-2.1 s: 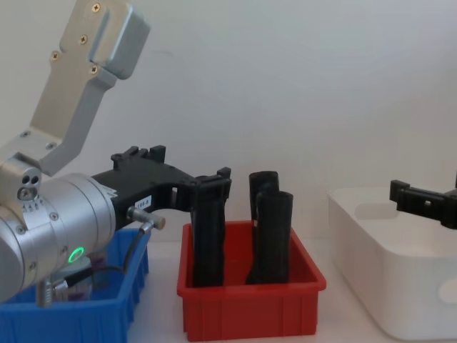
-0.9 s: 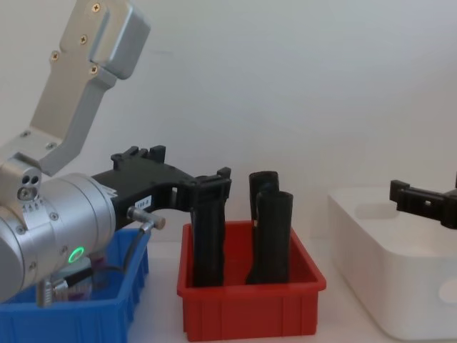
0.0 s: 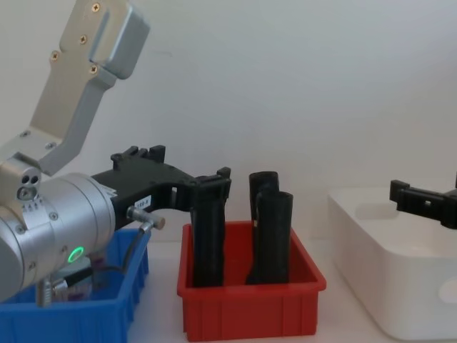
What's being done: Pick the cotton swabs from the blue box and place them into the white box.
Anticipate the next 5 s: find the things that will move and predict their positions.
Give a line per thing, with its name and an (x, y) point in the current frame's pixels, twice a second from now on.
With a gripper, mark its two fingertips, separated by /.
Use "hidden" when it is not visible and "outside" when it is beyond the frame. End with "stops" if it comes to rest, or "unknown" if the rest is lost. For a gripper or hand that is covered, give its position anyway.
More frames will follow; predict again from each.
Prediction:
cotton swab jar with light blue lid: (72, 288) (72, 288) (72, 288) (72, 288) (72, 288) (72, 288) (72, 288) (73, 288) (74, 287) (83, 256) (102, 212)
left gripper: (159, 153)/(225, 175) (143, 158)/(207, 179) (117, 173)/(177, 188) (87, 193)/(145, 204) (61, 215)/(119, 227) (44, 235)/(102, 248) (42, 247)/(97, 259) (48, 255)/(95, 263) (54, 262)/(94, 267) (63, 225)/(102, 231) (83, 178)/(123, 186)

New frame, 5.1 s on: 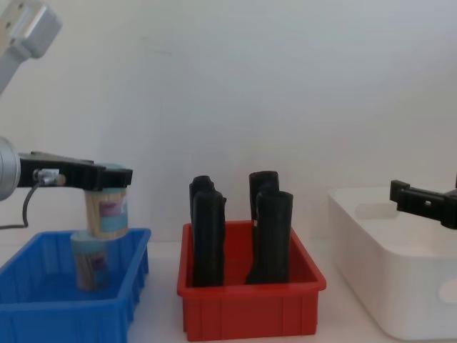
cotton swab jar with light blue lid: (106, 202) (141, 179) (185, 169) (199, 168) (213, 166) stops
left gripper: (88, 169)/(128, 177) (125, 143)/(162, 151) (174, 129)/(205, 136) (189, 127)/(218, 134) (204, 126)/(232, 132) stops
right gripper: (396, 190)/(456, 179) (396, 190)/(456, 179) (396, 190)/(456, 179) (385, 190)/(447, 177) (374, 190)/(438, 175) (312, 193)/(376, 171) (255, 196)/(315, 166) (232, 194)/(280, 160) (218, 191)/(265, 157) (209, 186)/(248, 159) (207, 179)/(238, 161)

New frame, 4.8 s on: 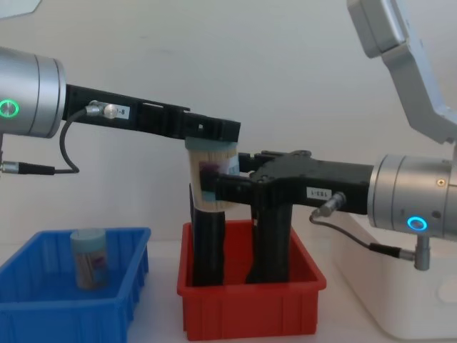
cotton swab jar with light blue lid: (213, 166) (216, 164) (219, 161) (259, 157) (329, 149) (392, 152) (412, 176) (432, 274) (438, 302) stops
right gripper: (206, 180)/(236, 161) (209, 178)/(239, 160) (212, 176)/(242, 159) (251, 171)/(282, 156) (319, 162)/(350, 149) (379, 165)/(413, 153) (400, 188)/(433, 178) (394, 209)/(435, 198) (390, 205)/(439, 194) (396, 177)/(448, 164) (400, 163)/(453, 149)

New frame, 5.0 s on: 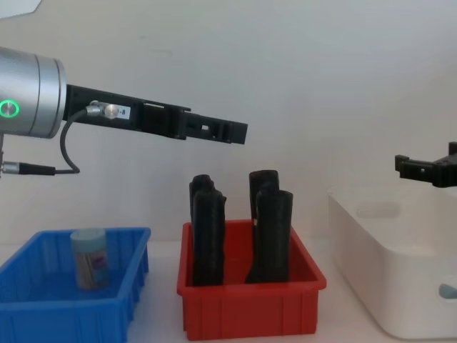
left gripper: (196, 124)/(241, 133) (189, 134)/(239, 150) (178, 143)/(235, 164) (168, 149)/(230, 173) (160, 153)/(226, 176) stops
right gripper: (400, 163)/(453, 149) (399, 171)/(456, 158) (398, 182)/(456, 169) (396, 189)/(456, 178) (396, 190)/(456, 179) (396, 190)/(456, 179) (394, 191)/(456, 180) (366, 197)/(425, 184) (322, 202)/(373, 187) (283, 209)/(327, 191) (255, 221)/(284, 198)

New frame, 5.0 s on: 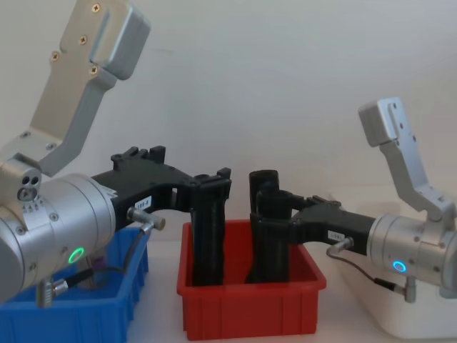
black garbage bag roll: (271, 249) (269, 247) (271, 235) (274, 221) (281, 174) (303, 145) (353, 147) (393, 163) (398, 198) (416, 238) (446, 269)
right gripper: (255, 221)/(284, 198) (245, 221)/(276, 202) (250, 206)/(279, 191) (258, 187)/(284, 177) (271, 137)/(297, 131) (293, 104)/(321, 101) (342, 105)/(372, 101) (380, 121)/(411, 117) (380, 145)/(413, 141) (365, 155)/(413, 148) (360, 156)/(413, 148)

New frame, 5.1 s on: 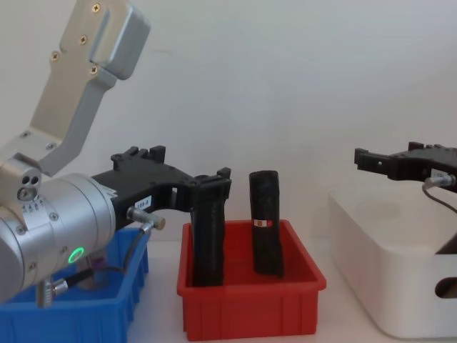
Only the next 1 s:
black garbage bag roll: (453, 274) (453, 294) (453, 294)

